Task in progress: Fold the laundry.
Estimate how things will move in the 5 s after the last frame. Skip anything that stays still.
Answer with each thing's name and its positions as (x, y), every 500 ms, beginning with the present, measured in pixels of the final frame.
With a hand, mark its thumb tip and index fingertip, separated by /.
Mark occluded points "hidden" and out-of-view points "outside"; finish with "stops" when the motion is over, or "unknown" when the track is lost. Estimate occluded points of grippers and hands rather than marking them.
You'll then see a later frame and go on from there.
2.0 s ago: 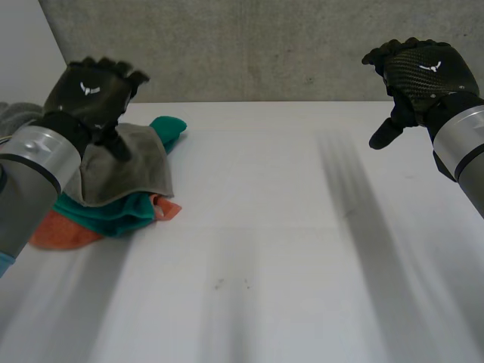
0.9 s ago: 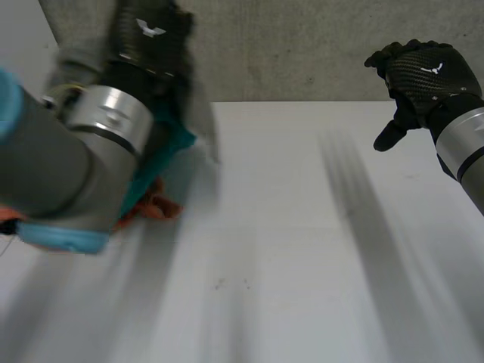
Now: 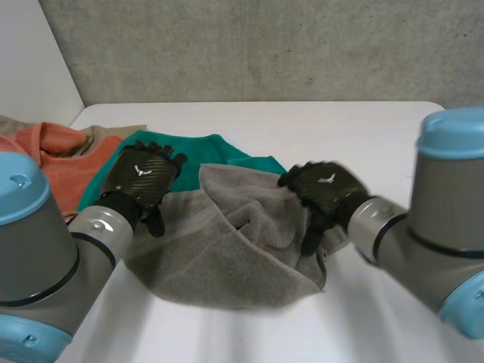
gray towel: (234, 242) (219, 218) (307, 183) (377, 170) (402, 190) (397, 212) (397, 212) (397, 212) (397, 212) (397, 212) (387, 212)
green towel: (197, 200) (197, 200) (197, 200) (197, 200) (194, 198) (189, 193) (121, 174) (98, 163) (91, 156) (92, 162) (92, 162)
orange towel: (67, 185) (67, 185) (67, 185) (67, 185) (67, 185) (67, 185) (67, 191) (62, 192) (49, 193) stops
left robot hand: (157, 233)/(184, 158) (144, 217)/(164, 142) (158, 231)/(179, 155) (196, 264)/(223, 190) (219, 258)/(246, 200) (163, 147)/(169, 125) (120, 129)/(114, 50) (180, 222)/(196, 166) (112, 176)/(115, 139) (180, 181)/(193, 132) (233, 211)/(258, 141)
right robot hand: (306, 253)/(280, 182) (253, 193)/(236, 160) (385, 112)/(375, 83) (465, 64)/(458, 36) outside (473, 137)/(473, 54) (450, 144)/(443, 65) (442, 171)/(429, 98) (439, 176)/(424, 104) (437, 191)/(420, 124) (430, 227)/(409, 176)

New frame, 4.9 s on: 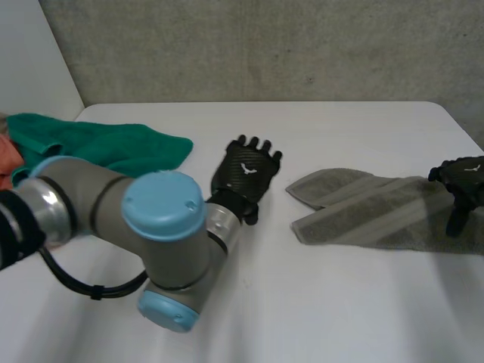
gray towel: (397, 212) (347, 215) (324, 218) (309, 220) (294, 223) (290, 208) (289, 190) (284, 175) (265, 172) (261, 151) (216, 129)
left robot hand: (251, 222)/(279, 154) (161, 168)/(173, 89) (166, 174)/(177, 107) (195, 195)/(209, 146) (223, 215)/(240, 184) (217, 203)/(232, 175) (201, 182)/(215, 153) (189, 158)/(200, 128) (186, 123)/(198, 87) (189, 87)/(203, 49) (141, 55)/(149, 23)
right robot hand: (452, 234)/(431, 178) (340, 200)/(321, 168) (321, 205)/(303, 178) (324, 220)/(307, 193) (328, 235)/(312, 207) (334, 229)/(317, 201) (339, 217)/(321, 190) (347, 215)/(329, 183) (364, 248)/(349, 191) (325, 240)/(324, 184) (361, 198)/(369, 186)

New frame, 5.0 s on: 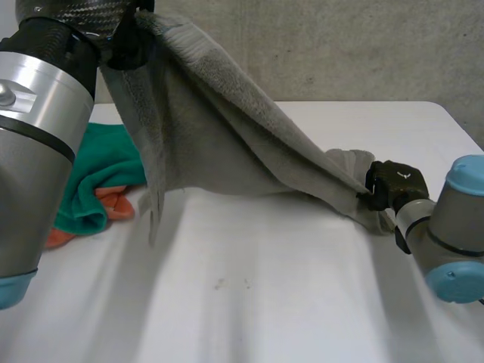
gray towel: (216, 129) (234, 187) (275, 175) (273, 62) (275, 145) (275, 178) (281, 212) (295, 225) (284, 211) (284, 211) (274, 205)
left robot hand: (141, 55)/(149, 23) (128, 136)/(134, 112) (153, 135)/(159, 112) (137, 56)/(140, 30) (147, 131)/(152, 106) (149, 162)/(155, 138) (134, 231)/(146, 204) (132, 236)/(144, 210) (144, 185)/(149, 157) (157, 191)/(169, 133) (153, 171)/(162, 124)
right robot hand: (361, 198)/(369, 186) (404, 180)/(399, 165) (401, 158)/(390, 139) (423, 61)/(419, 32) (400, 178)/(395, 136) (385, 220)/(382, 192) (418, 251)/(409, 235) (442, 228)/(427, 209) (392, 178)/(377, 152) (396, 191)/(372, 138) (365, 178)/(348, 128)

